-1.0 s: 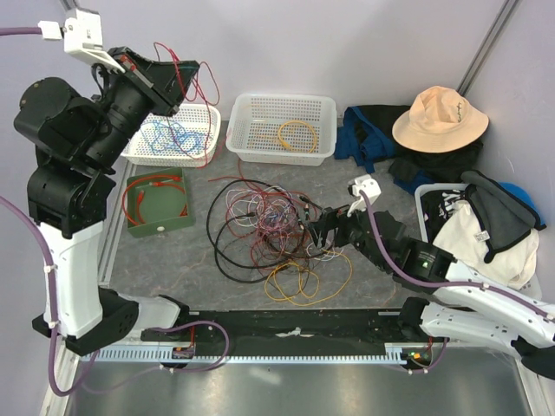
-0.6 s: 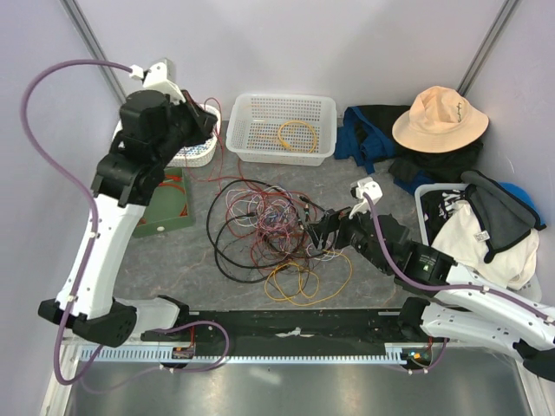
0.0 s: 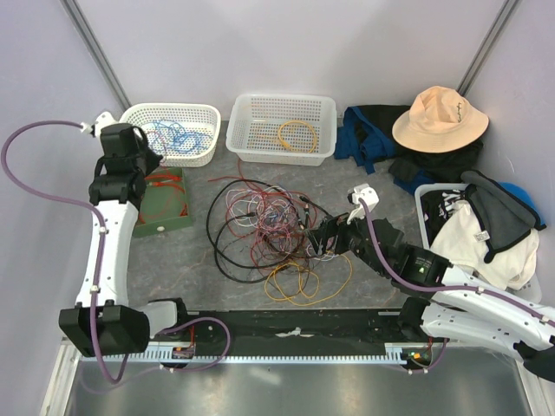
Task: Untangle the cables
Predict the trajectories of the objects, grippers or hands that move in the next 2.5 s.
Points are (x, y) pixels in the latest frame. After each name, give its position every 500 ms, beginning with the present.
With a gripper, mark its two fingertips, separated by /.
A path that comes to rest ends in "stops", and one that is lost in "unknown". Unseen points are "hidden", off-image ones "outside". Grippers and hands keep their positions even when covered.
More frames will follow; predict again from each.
thin red wire: (161, 175) (162, 191) (167, 193) stops
robot's left gripper: (153, 155)/(153, 155) (157, 178)/(157, 178) (146, 187)/(159, 172) (149, 181)/(167, 158) (234, 209)/(260, 202) (231, 231)/(256, 225)
robot's right gripper: (306, 230)/(333, 220) (305, 232)/(331, 222) (305, 234)/(331, 224) (304, 234)/(331, 223) (304, 234)/(331, 225) (302, 205)/(329, 204)

